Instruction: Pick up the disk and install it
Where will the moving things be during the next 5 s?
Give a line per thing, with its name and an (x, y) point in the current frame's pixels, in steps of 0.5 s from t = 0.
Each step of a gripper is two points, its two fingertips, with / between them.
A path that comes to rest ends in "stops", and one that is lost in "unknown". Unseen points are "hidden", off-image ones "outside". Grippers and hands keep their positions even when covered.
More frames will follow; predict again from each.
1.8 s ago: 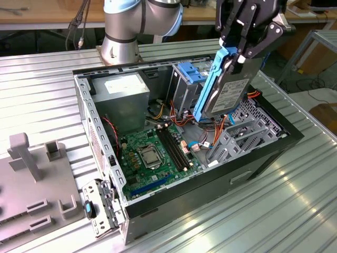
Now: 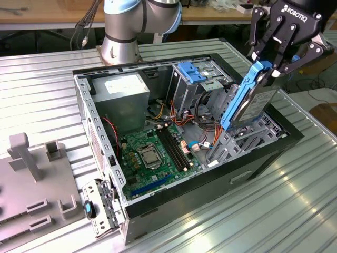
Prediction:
hard disk in blue caddy: (256, 94) (259, 95) (261, 97) (264, 99) (265, 100) (265, 102) (265, 103) (264, 104) (264, 105) stops
gripper: (257, 74)/(267, 83) (261, 78)/(271, 87) (263, 78)/(273, 87) (264, 79)/(274, 88) (264, 81)/(274, 90) (264, 82)/(274, 92) (262, 84)/(273, 94) (262, 85)/(273, 94) (262, 85)/(272, 95) (261, 87)/(271, 96) (261, 88)/(271, 98)

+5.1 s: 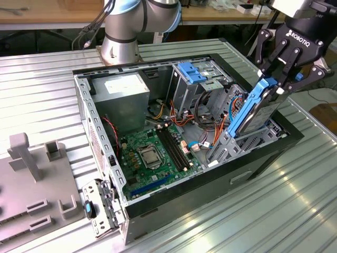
hard disk in blue caddy: (263, 107) (262, 108) (261, 109) (261, 110) (260, 111) (258, 113) (256, 116) (254, 119) (253, 121) (251, 123) (250, 125)
gripper: (260, 89)/(270, 98) (260, 90)/(270, 99) (259, 91)/(269, 100) (258, 92)/(268, 101) (257, 93)/(266, 102) (255, 95)/(265, 104) (253, 98)/(263, 107) (251, 101)/(261, 110) (250, 103)/(259, 112) (248, 106)/(257, 115) (246, 108)/(255, 117)

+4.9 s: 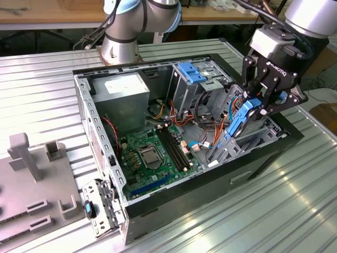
hard disk in blue caddy: (250, 124) (249, 126) (247, 128) (246, 130) (244, 132) (244, 133) (243, 134) (242, 135) (242, 136) (241, 137) (240, 139)
gripper: (247, 107)/(256, 116) (245, 111)/(253, 120) (243, 113)/(252, 122) (242, 115)/(250, 124) (241, 116)/(249, 125) (240, 118)/(248, 126) (239, 119)/(247, 128) (238, 120)/(247, 129) stops

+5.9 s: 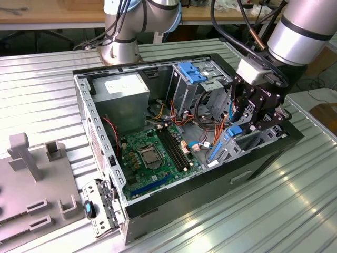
gripper: (237, 120)/(247, 131) (237, 120)/(247, 131) (238, 121)/(246, 130) (241, 125)/(242, 127) (241, 126)/(242, 126) (242, 126)/(242, 126) (242, 126)/(242, 126) (242, 125)/(242, 125) (246, 120)/(246, 121) (253, 112)/(254, 112) (256, 109)/(257, 109)

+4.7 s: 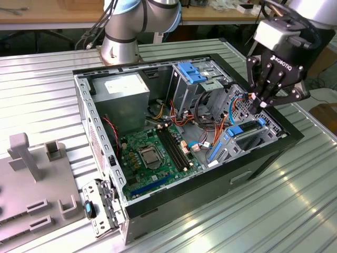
gripper: (256, 110)/(256, 110) (257, 108)/(257, 109) (264, 106)/(265, 106) (272, 102)/(272, 102) (277, 98)/(277, 99) (278, 94)/(278, 94) (273, 90)/(273, 90) (267, 85)/(267, 85) stops

